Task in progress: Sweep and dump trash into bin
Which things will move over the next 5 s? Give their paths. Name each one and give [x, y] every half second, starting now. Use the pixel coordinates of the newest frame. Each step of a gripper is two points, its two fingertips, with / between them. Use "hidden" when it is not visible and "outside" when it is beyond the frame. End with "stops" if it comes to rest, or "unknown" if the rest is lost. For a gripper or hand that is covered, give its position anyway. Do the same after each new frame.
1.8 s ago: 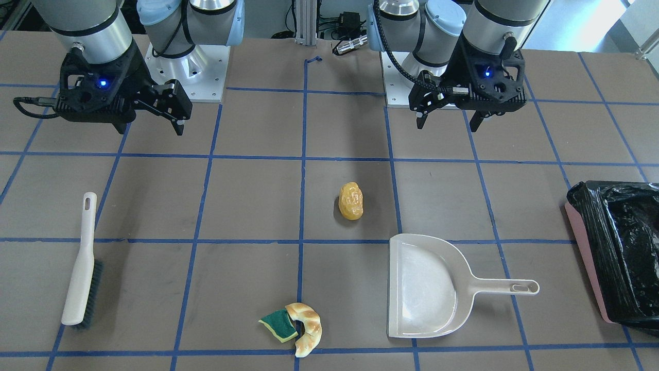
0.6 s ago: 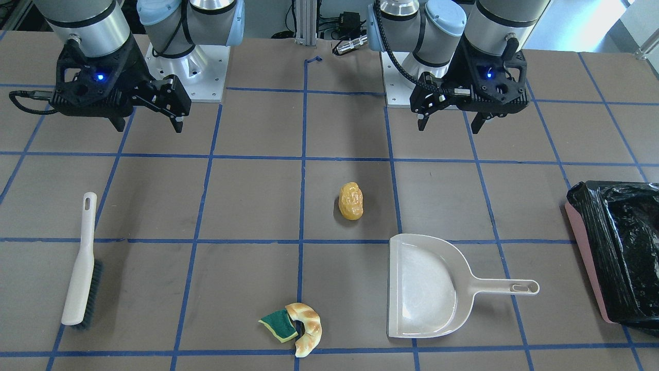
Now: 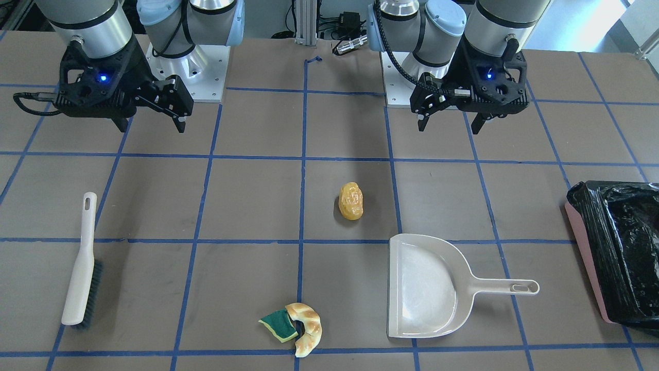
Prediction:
robot's left gripper: [470, 133]/[421, 130] [472, 133]/[423, 131] [482, 146]/[435, 149] [504, 179]/[468, 199] [521, 203]/[500, 236] [526, 229]/[521, 270] [517, 257]/[519, 300] [506, 270]/[511, 314] [497, 262]/[503, 304] [498, 261]/[504, 301] [497, 274]/[502, 296]
robot's right gripper: [181, 130]/[129, 129] [182, 130]/[129, 129] [173, 146]/[120, 147] [128, 164]/[78, 163] [111, 171]/[66, 173] [105, 191]/[58, 194] [102, 201]/[59, 203] [108, 213]/[69, 215] [108, 218]/[70, 220] [104, 218]/[66, 219] [111, 219]/[78, 221]

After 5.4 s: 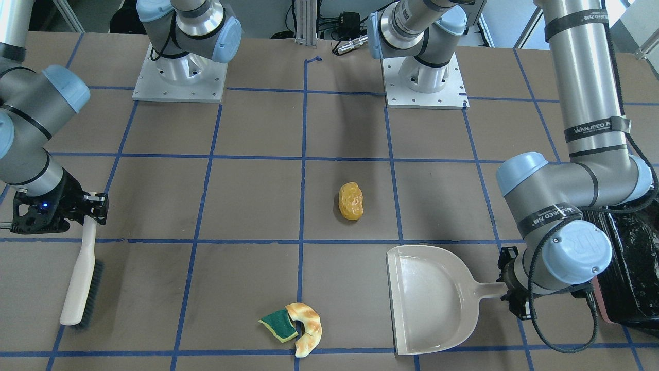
white hand brush: [82, 264] [82, 263] [79, 264] [99, 267] [143, 271] [187, 275] [231, 278] [275, 280] [306, 279] [332, 278] [319, 275]
white dustpan: [454, 298] [445, 307] [428, 319] [407, 324] [390, 321] [383, 319] [384, 319] [385, 318] [385, 318] [385, 318] [393, 318]
green and yellow sponge: [278, 326] [278, 326] [278, 326] [278, 326] [278, 326] [281, 325] [286, 323] [293, 322] [324, 326] [350, 329] [342, 321]
curved croissant: [306, 329] [306, 329] [306, 329] [306, 329] [306, 329] [307, 328] [309, 327] [312, 326] [339, 336] [363, 345] [370, 346]
robot's left gripper: [500, 282]/[504, 297] [500, 288]/[505, 303] [475, 298]/[480, 314] [455, 310]/[460, 325] [433, 306]/[437, 321] [432, 302]/[436, 317] [434, 302]/[437, 318] [434, 302]/[438, 318] [434, 302]/[438, 318] [433, 303]/[437, 319] [430, 307]/[432, 323]
robot's right gripper: [105, 221]/[85, 222] [100, 220]/[88, 221] [94, 219]/[82, 219] [105, 222]/[93, 223] [149, 228]/[137, 229] [207, 226]/[195, 226] [263, 236]/[252, 235] [290, 235]/[279, 234] [324, 232]/[313, 231] [348, 233]/[337, 232] [340, 226]/[329, 225]

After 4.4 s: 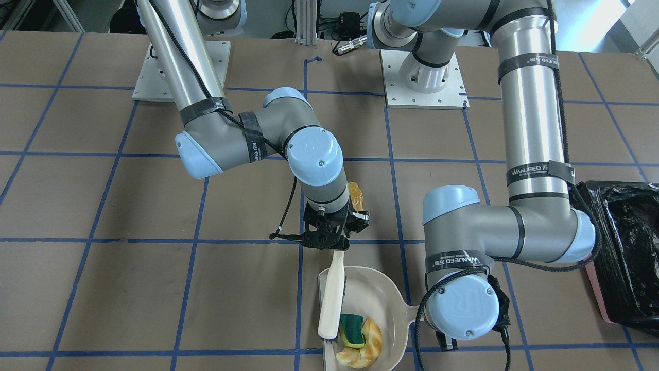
white hand brush: [334, 278] [321, 275] [308, 273] [305, 272] [306, 272] [307, 267] [310, 258] [312, 250] [313, 247] [314, 244] [314, 231]
white dustpan: [384, 318] [392, 318] [400, 318] [406, 315] [411, 310] [418, 309] [424, 311] [427, 310] [423, 305] [420, 300] [420, 288]
green and yellow sponge: [351, 330] [343, 322] [334, 314] [333, 304] [333, 294] [336, 289] [340, 288] [347, 289] [360, 293] [373, 297] [386, 293]
curved croissant: [362, 345] [369, 346] [375, 346] [381, 342] [386, 336] [393, 334] [403, 336] [407, 335] [402, 330] [396, 325] [397, 314]
robot's left gripper: [433, 303]/[437, 318] [430, 306]/[433, 322] [443, 314]/[444, 330] [465, 306]/[468, 322] [465, 302]/[467, 319] [463, 299]/[465, 314] [478, 297]/[482, 313] [473, 294]/[477, 310] [456, 291]/[460, 306] [451, 289]/[453, 305] [476, 286]/[478, 302]
robot's right gripper: [346, 233]/[335, 232] [343, 227]/[332, 225] [316, 225]/[305, 224] [309, 225]/[298, 224] [312, 224]/[300, 223] [317, 222]/[305, 221] [314, 215]/[303, 214] [335, 208]/[325, 206] [360, 210]/[350, 208] [346, 211]/[335, 209] [324, 191]/[313, 189]

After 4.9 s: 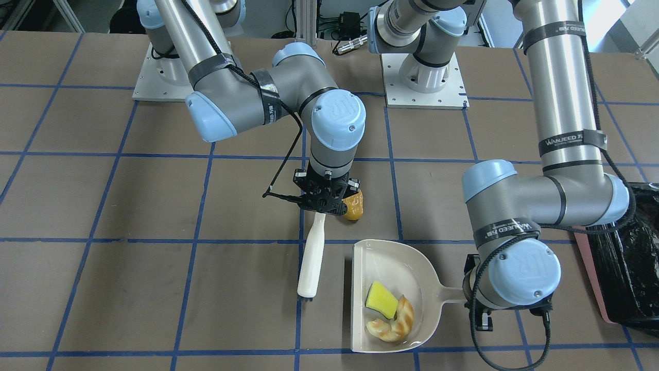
white hand brush: [314, 241] [313, 206] [311, 171] [321, 160] [332, 158] [340, 161] [348, 164] [342, 160] [327, 152] [309, 153] [285, 169]
white dustpan: [417, 296] [429, 269] [441, 243] [433, 223] [419, 207] [410, 208] [402, 209] [404, 209] [413, 209] [440, 209] [497, 208]
yellow-brown potato: [351, 201] [351, 201] [351, 201] [351, 201] [352, 201] [358, 201] [363, 201] [371, 200] [380, 197] [407, 194] [461, 191]
green and yellow sponge: [382, 300] [397, 275] [412, 250] [406, 230] [396, 214] [391, 213] [386, 213] [389, 213] [397, 213] [424, 213] [480, 212]
curved croissant: [392, 322] [408, 295] [424, 269] [419, 247] [409, 229] [400, 229] [391, 229] [391, 230] [398, 231] [425, 232] [482, 233]
robot's left gripper: [467, 288]/[469, 304] [500, 269]/[503, 284] [496, 233]/[499, 247] [475, 204]/[478, 217] [461, 188]/[465, 200] [449, 191]/[452, 203] [447, 193]/[450, 205] [433, 202]/[434, 214] [437, 205]/[437, 217] [482, 210]/[483, 223] [544, 208]/[547, 222]
robot's right gripper: [328, 198]/[317, 196] [317, 167]/[307, 165] [318, 134]/[308, 132] [332, 121]/[323, 120] [344, 128]/[335, 127] [364, 132]/[355, 130] [371, 134]/[362, 133] [350, 127]/[341, 125] [329, 116]/[319, 113] [319, 117]/[310, 115] [295, 131]/[284, 129]

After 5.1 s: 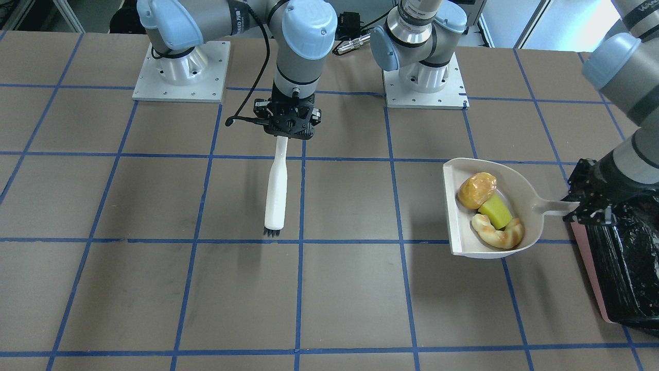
white hand brush: [278, 173] [202, 193] [126, 213] [101, 233] [91, 253] [80, 273] [77, 278] stops
white dustpan: [513, 208] [566, 204] [618, 201] [636, 205] [645, 211] [653, 217] [656, 214] [656, 208] [657, 205] hidden hidden
yellow-brown potato: [477, 190] [535, 183] [594, 177] hidden hidden hidden hidden hidden hidden [653, 235] [643, 231]
green and yellow sponge: [495, 211] [552, 207] [609, 203] hidden hidden hidden hidden hidden hidden hidden hidden
curved croissant: [498, 233] [556, 229] [613, 226] hidden hidden hidden hidden hidden hidden [650, 306] [650, 306]
robot's left gripper: [563, 205]/[567, 219] [622, 187]/[625, 200] outside outside outside outside outside outside outside outside outside
robot's right gripper: [287, 135]/[276, 133] [233, 154]/[220, 152] [145, 168]/[132, 166] [104, 199]/[90, 198] [91, 231]/[78, 231] [92, 234]/[79, 234] [99, 233]/[87, 232] [100, 234]/[86, 233] [103, 237]/[72, 235] [101, 237]/[59, 234] [88, 224]/[42, 220]

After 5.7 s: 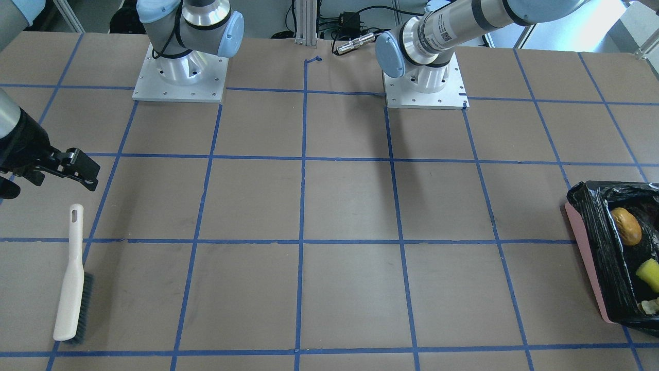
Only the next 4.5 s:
white dustpan: hidden [655, 250] [643, 251] [601, 266] [550, 286] [498, 305] [466, 308] [456, 300] [449, 291] [448, 286]
robot's left gripper: outside outside outside outside [603, 284]/[608, 302] [552, 290]/[556, 307] [518, 294]/[521, 310] [500, 290]/[502, 306] [496, 282]/[498, 297] [495, 278]/[497, 294]
robot's right gripper: [94, 186]/[44, 181] [139, 160]/[87, 157] [156, 157]/[106, 155] [163, 149]/[112, 146] [160, 140]/[108, 136] stops

